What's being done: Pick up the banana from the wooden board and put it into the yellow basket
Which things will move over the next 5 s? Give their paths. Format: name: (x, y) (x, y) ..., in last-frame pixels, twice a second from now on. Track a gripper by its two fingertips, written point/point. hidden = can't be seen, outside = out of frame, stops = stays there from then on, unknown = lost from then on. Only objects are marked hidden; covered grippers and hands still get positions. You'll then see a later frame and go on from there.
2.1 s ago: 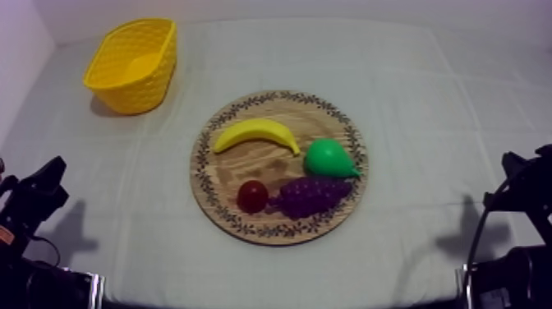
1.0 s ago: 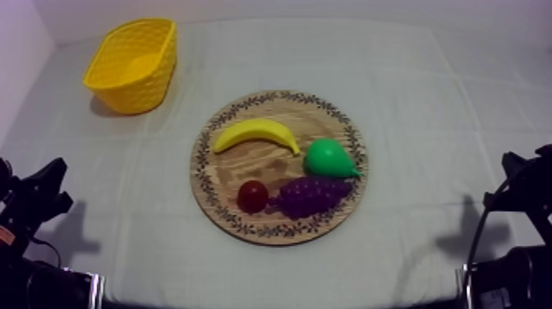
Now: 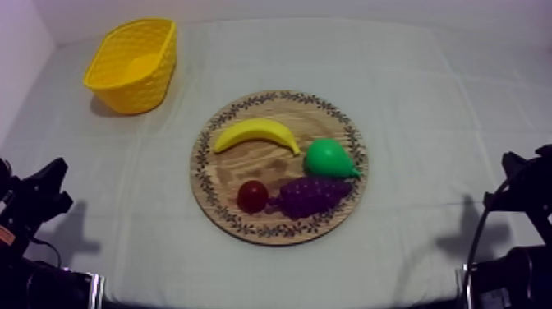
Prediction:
yellow banana: (257, 135) (257, 135) (257, 135) (257, 135) (257, 135) (257, 135) (257, 135) (257, 135) (257, 135) (258, 136) (238, 86)
robot's left gripper: (65, 164)/(65, 164) (65, 158)/(65, 158) (62, 84)/(62, 84) (137, 24)/(137, 24) (198, 72)/(199, 73) (208, 110)/(210, 115) (200, 104)/(219, 145) (213, 102)/(231, 139) (237, 105)/(248, 138) (244, 119)/(253, 145) (245, 106)/(254, 122)

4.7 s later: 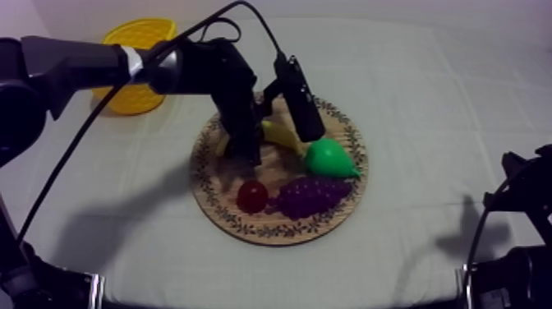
yellow banana: (258, 136) (225, 53) (165, 14) (132, 33) (133, 54) (135, 63) (138, 72) stops
robot's left gripper: (247, 128)/(254, 147) (228, 65)/(239, 81) (143, 15)/(156, 25) (116, 40)/(129, 47) (123, 58)/(137, 65) (121, 52)/(138, 63) (104, 62)/(106, 64) (73, 99)/(73, 99) (74, 166)/(74, 166) (64, 166)/(64, 166) (64, 166)/(64, 166)

